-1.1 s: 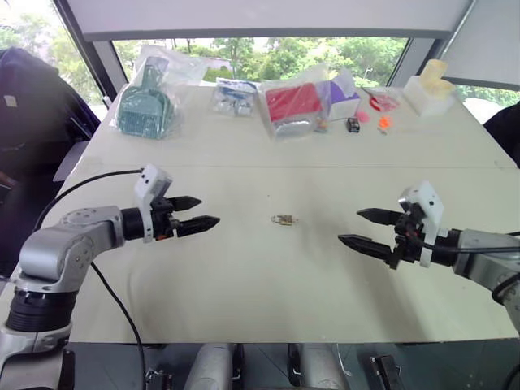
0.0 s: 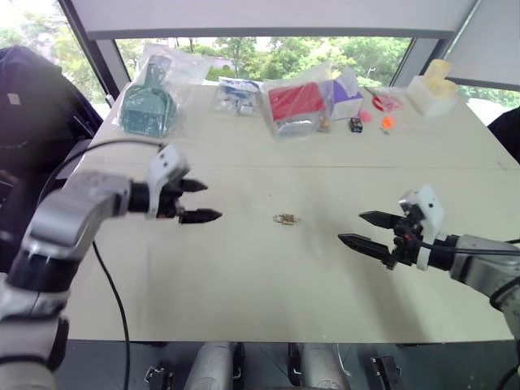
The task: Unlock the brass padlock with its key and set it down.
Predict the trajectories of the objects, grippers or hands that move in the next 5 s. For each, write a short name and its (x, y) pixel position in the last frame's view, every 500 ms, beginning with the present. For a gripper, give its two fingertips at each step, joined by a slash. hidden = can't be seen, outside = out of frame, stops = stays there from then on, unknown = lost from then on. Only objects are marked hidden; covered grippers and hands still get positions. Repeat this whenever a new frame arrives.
brass padlock: (284, 219) (287, 219) (290, 219) (293, 218) (291, 191) (291, 171) (293, 167) (293, 162) (287, 147) (286, 145) (291, 147)
small metal key: (297, 219) (299, 220) (301, 221) (304, 219) (303, 190) (303, 170) (306, 166) (305, 160) (300, 146) (298, 143) (304, 145)
left gripper: (208, 188)/(223, 214) (253, 188)/(258, 215) (290, 207)/(289, 231) (294, 213)/(294, 223) (294, 186)/(294, 196) (295, 166)/(295, 177) (297, 161)/(297, 173) (296, 155)/(296, 168) (290, 139)/(292, 153) (288, 135)/(288, 151) (294, 138)/(293, 153)
right gripper: (358, 214)/(337, 236) (359, 216)/(333, 233) (361, 222)/(330, 233) (361, 214)/(332, 226) (352, 189)/(325, 197) (335, 170)/(316, 174) (317, 164)/(308, 167) (304, 157)/(301, 159) (299, 144)/(297, 146) (297, 132)/(297, 141) (304, 143)/(302, 148)

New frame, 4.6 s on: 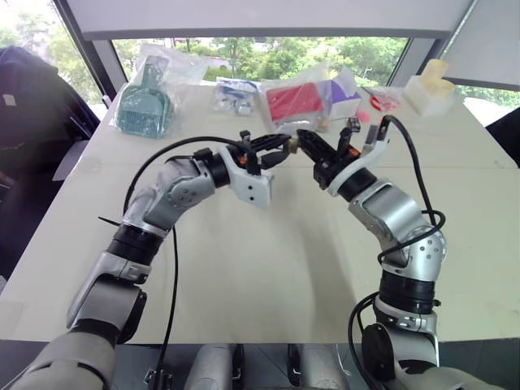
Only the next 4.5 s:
brass padlock: (288, 145) (291, 147) (295, 151) (298, 154) (300, 154) (298, 155) (294, 157) (296, 165) (309, 204) (318, 211)
small metal key: (301, 143) (305, 146) (310, 152) (312, 157) (314, 158) (312, 159) (308, 161) (310, 173) (321, 211) (328, 218)
left gripper: (291, 136)/(290, 152) (295, 138)/(294, 154) (299, 143)/(298, 159) (302, 144)/(299, 167) (285, 132)/(293, 165) (276, 124)/(290, 160) (280, 122)/(291, 157) (269, 127)/(288, 157) (238, 167)/(257, 192) (237, 189)/(254, 217)
right gripper: (297, 130)/(297, 141) (306, 146)/(303, 150) (307, 152)/(295, 154) (304, 153)/(290, 156) (305, 154)/(294, 157) (303, 155)/(292, 159) (299, 158)/(287, 163) (300, 167)/(289, 171) (312, 202)/(303, 206) (348, 214)/(327, 226)

